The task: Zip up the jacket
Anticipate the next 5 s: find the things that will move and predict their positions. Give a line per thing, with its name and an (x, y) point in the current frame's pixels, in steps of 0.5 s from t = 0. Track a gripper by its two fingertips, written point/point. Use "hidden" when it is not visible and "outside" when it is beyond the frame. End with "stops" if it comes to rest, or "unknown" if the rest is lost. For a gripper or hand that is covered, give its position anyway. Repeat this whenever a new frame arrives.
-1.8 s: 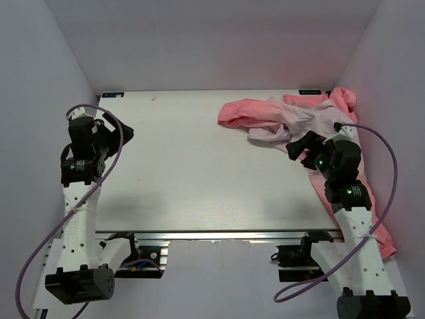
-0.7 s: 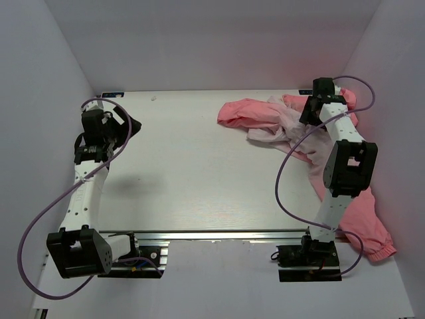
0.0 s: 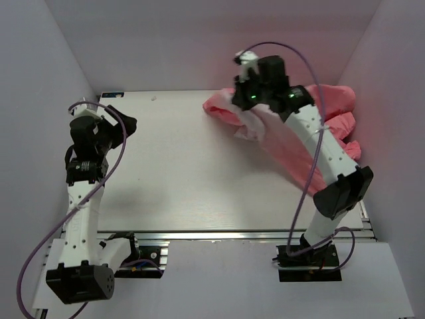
pink hooded jacket: (296, 126) (226, 149) (262, 178) (263, 180) (263, 181) (262, 179) (266, 121) (259, 117) (248, 138) (240, 154) (240, 152)
robot's left gripper: (117, 132)/(134, 119) (102, 131)/(120, 118) (125, 134)/(141, 123) (197, 124)/(214, 126) (259, 125)/(273, 134) (259, 131)/(259, 131) (202, 82)/(202, 82) (155, 70)/(155, 70) (182, 96)/(182, 96) (183, 116)/(203, 117) (188, 159)/(205, 159)
robot's right gripper: (233, 101)/(233, 101) (237, 64)/(237, 64) (291, 126)/(309, 131) (291, 152)/(311, 160) (292, 190)/(312, 200) (303, 191)/(303, 191) (331, 93)/(331, 93) (376, 26)/(376, 26) (266, 51)/(266, 51) (255, 87)/(275, 88) (257, 180)/(277, 183)

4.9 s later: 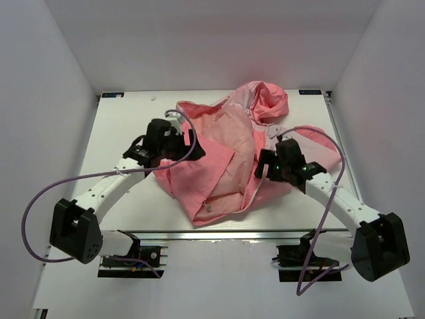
pink hooded jacket: (240, 153) (240, 140) (240, 130) (240, 130) (241, 131) (244, 134) (246, 141) (246, 147) (246, 147) (244, 144) (240, 138)
robot's left gripper: (186, 153)/(204, 153) (194, 164)/(211, 163) (191, 134)/(209, 136) (215, 120)/(234, 125) (222, 128)/(222, 128) (207, 133)/(207, 133) (206, 211)/(206, 211) (199, 203)/(216, 209) (207, 180)/(226, 185) (199, 179)/(216, 180) (197, 172)/(213, 172)
robot's right gripper: (255, 173)/(274, 176) (261, 162)/(279, 168) (271, 131)/(291, 134) (264, 137)/(283, 140) (260, 145)/(274, 148) (270, 147)/(270, 147) (278, 156)/(278, 156) (274, 157)/(289, 161) (270, 192)/(282, 196) (284, 167)/(284, 167) (248, 138)/(248, 138)

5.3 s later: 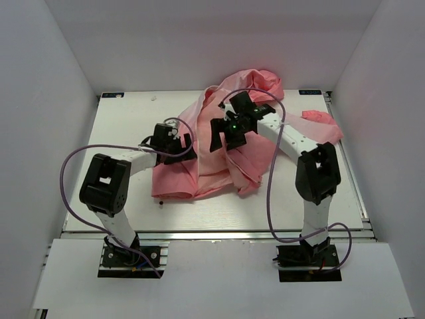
robot's left gripper: (179, 159)/(196, 157) (179, 150)/(196, 148) (184, 180)/(201, 179) (185, 182)/(201, 181) (169, 165)/(188, 160) (168, 168)/(187, 163) (181, 179)/(199, 175) (191, 163)/(210, 162) (189, 178)/(204, 181) (197, 182)/(197, 182) (214, 176)/(214, 176)
robot's right gripper: (211, 150)/(227, 148) (242, 178)/(259, 172) (246, 184)/(259, 179) (273, 181)/(273, 181) (218, 198)/(223, 196) (210, 194)/(224, 185) (231, 192)/(246, 192) (242, 168)/(258, 170) (248, 174)/(265, 173) (250, 180)/(266, 180) (248, 183)/(263, 181)

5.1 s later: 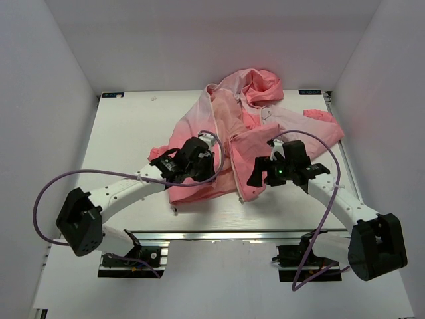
robot's left gripper: (216, 177)/(216, 177) (200, 206)/(200, 206) (180, 200)/(199, 201) (179, 187)/(200, 187) (178, 190)/(199, 189) (177, 191)/(198, 191) (178, 192)/(200, 192) (179, 193)/(200, 193) (183, 208)/(200, 211) (183, 213)/(198, 215) (197, 214)/(197, 214)
robot's right gripper: (248, 183)/(263, 181) (245, 186)/(260, 184) (242, 196)/(259, 190) (239, 198)/(255, 190) (240, 204)/(252, 199) (241, 200)/(244, 199) (234, 206)/(243, 203) (239, 206)/(239, 206) (242, 202)/(242, 202) (246, 205)/(246, 205) (247, 204)/(247, 204)

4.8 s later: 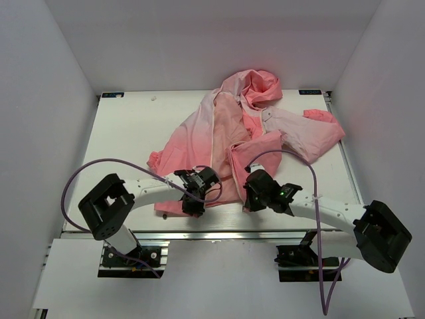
robot's left gripper: (193, 214)/(198, 214) (196, 211)/(196, 211) (212, 172)/(212, 172) (217, 171)/(217, 171) (217, 175)/(217, 175) (217, 176)/(217, 176) (217, 177)/(217, 177) (218, 178)/(218, 178) (221, 185)/(221, 185) (219, 190)/(220, 190) (205, 186)/(219, 187)
robot's right gripper: (247, 205)/(247, 205) (244, 203)/(244, 203) (232, 177)/(232, 177) (227, 175)/(227, 175) (228, 176)/(228, 176) (228, 177)/(228, 177) (229, 175)/(229, 175) (229, 174)/(229, 174) (229, 174)/(229, 174) (230, 183)/(230, 183) (230, 183)/(230, 183)

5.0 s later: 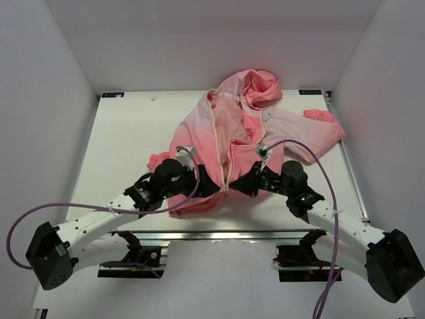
robot's left gripper: (205, 186)/(219, 187) (213, 183)/(222, 185) (220, 187)/(224, 188) (222, 185)/(222, 185) (221, 183)/(221, 183) (224, 186)/(224, 186) (227, 190)/(227, 190) (227, 189)/(227, 189) (227, 189)/(227, 189) (228, 187)/(228, 187) (228, 185)/(228, 185)
robot's right gripper: (230, 183)/(230, 183) (229, 182)/(229, 182) (229, 181)/(229, 181) (229, 181)/(229, 181) (228, 177)/(228, 177) (228, 178)/(231, 177) (237, 182)/(244, 178) (230, 201)/(236, 194) (227, 192)/(232, 188) (224, 192)/(230, 188) (229, 187)/(229, 187)

